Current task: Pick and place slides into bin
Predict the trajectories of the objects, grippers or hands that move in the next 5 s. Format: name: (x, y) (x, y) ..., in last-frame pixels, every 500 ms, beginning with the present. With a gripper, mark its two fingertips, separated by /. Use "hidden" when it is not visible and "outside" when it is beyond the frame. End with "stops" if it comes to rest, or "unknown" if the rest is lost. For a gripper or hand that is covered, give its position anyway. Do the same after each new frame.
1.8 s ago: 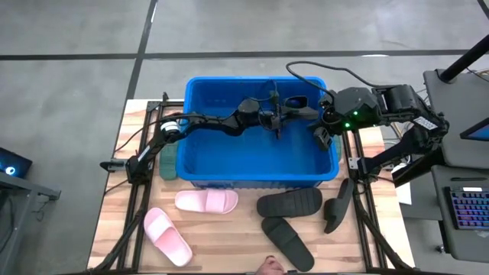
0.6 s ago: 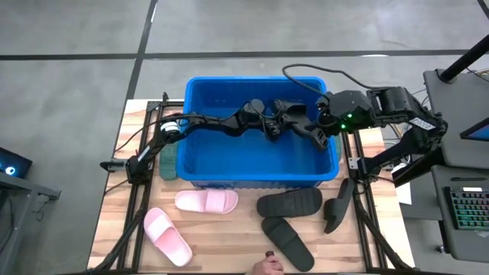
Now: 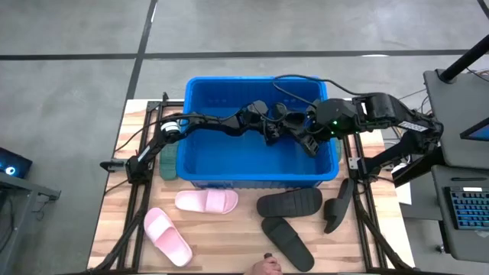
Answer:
black slide with ribbed strap: (295, 123) (296, 125) (299, 131) (303, 141) stops
robot's left gripper: (295, 128)/(294, 130) (296, 123)/(295, 129) (297, 122)/(293, 133) (297, 117)/(293, 130) (299, 123)/(294, 136) (304, 119)/(300, 134) (306, 117)/(307, 132) (302, 122)/(303, 135) (304, 124)/(305, 138) (304, 130)/(304, 143) (300, 133)/(301, 146)

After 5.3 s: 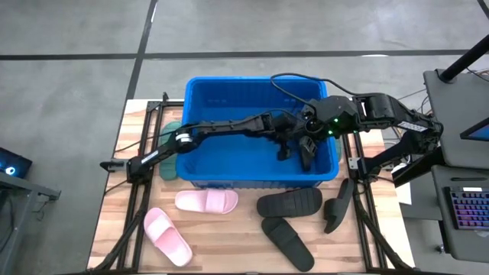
black slide with ribbed strap: (305, 141) (305, 141) (304, 141) (298, 142) (291, 144) (290, 144) (290, 144) (290, 144) (293, 143) stops
robot's left gripper: (291, 135)/(292, 147) (297, 118)/(299, 131) (303, 125)/(306, 137) (293, 126)/(295, 138) (279, 132)/(281, 144) (284, 125)/(287, 138) (292, 133)/(293, 145) (292, 130)/(294, 141) (300, 127)/(300, 128) (297, 127)/(297, 127) (297, 138)/(297, 138)

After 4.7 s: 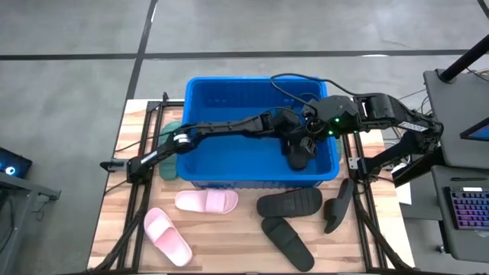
black slide with ribbed strap: (296, 142) (296, 142) (296, 139) (294, 133) stops
robot's left gripper: (298, 131)/(298, 131) (296, 139)/(296, 139) (294, 133)/(294, 133) (295, 123)/(295, 123) (297, 122)/(297, 122) (297, 115)/(297, 115) (281, 100)/(281, 100) (243, 129)/(243, 129) (225, 166)/(225, 166) (214, 185)/(214, 185) (216, 188)/(216, 188)
robot's right gripper: (292, 134)/(292, 134) (292, 134)/(292, 134) (290, 133)/(291, 133) (290, 133)/(290, 133) (290, 133)/(290, 133) (301, 130)/(301, 129) (316, 143)/(317, 143) (330, 171)/(330, 171) (325, 201)/(325, 201) (314, 227)/(314, 227) (300, 234)/(302, 231)

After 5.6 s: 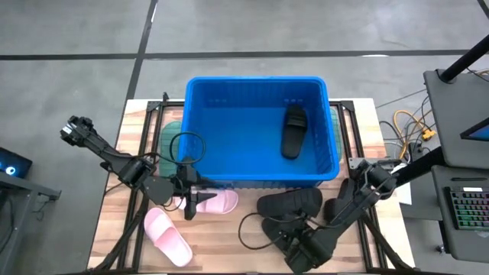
robot's left gripper: (216, 182)/(217, 193) (216, 182)/(218, 194) (217, 186)/(219, 198) (218, 188)/(220, 200) (218, 189)/(220, 200) (219, 189)/(221, 201) (229, 203)/(230, 215) stops
robot's right gripper: (285, 224)/(293, 212) (272, 219)/(278, 205) (268, 221)/(274, 205) (265, 216)/(273, 202) (260, 222)/(268, 208) (260, 217)/(268, 202) (264, 218)/(271, 204) (265, 214)/(268, 207) (265, 215)/(265, 213) (259, 213)/(259, 213) (263, 211)/(263, 211)

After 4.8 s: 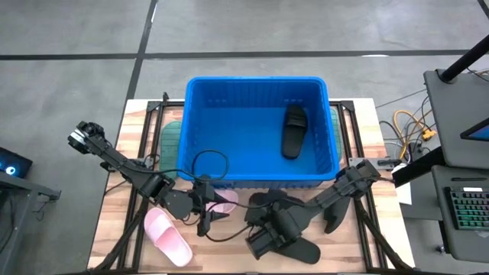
large black slide: (281, 205) (284, 207) (268, 212) (246, 217) stops
robot's left gripper: (228, 202)/(229, 213) (231, 199)/(232, 211) (230, 192)/(232, 204) (231, 190)/(232, 202) (230, 191)/(232, 203) (231, 188)/(233, 200) (234, 189)/(235, 201) (243, 193)/(241, 206) (248, 184)/(246, 196) (236, 174)/(234, 186) (226, 166)/(224, 178)
robot's right gripper: (259, 209)/(259, 209) (268, 213)/(268, 213) (265, 207)/(265, 207) (264, 202)/(264, 202) (274, 224)/(274, 224) (289, 221)/(290, 220) (288, 227)/(296, 223) (279, 222)/(287, 216) (277, 218)/(284, 211) (290, 224)/(299, 221) (284, 222)/(291, 220)

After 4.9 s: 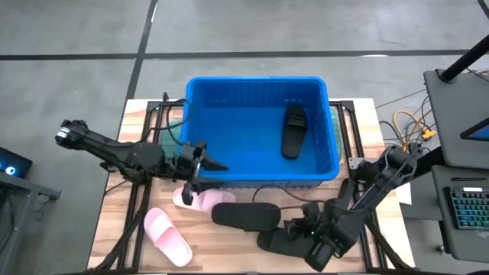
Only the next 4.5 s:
large black slide: (246, 215) (246, 215) (246, 215) (244, 217) (239, 218) (248, 212) (260, 211) (275, 186) (292, 154) (309, 122)
robot's left gripper: (228, 167)/(226, 179) (226, 166)/(223, 178) (226, 166)/(223, 178) (226, 167)/(224, 177) (226, 166)/(224, 177) (226, 165)/(224, 177) (226, 165)/(224, 176) (228, 152)/(227, 163) (228, 130)/(230, 140) (231, 121)/(235, 129)
robot's right gripper: (284, 222)/(292, 220) (280, 221)/(286, 221) (275, 213)/(284, 213) (266, 218)/(274, 218) (268, 217)/(269, 217) (272, 210)/(273, 210) (297, 202)/(297, 201) (324, 169)/(324, 168) (341, 133)/(341, 132) (330, 122)/(331, 121)

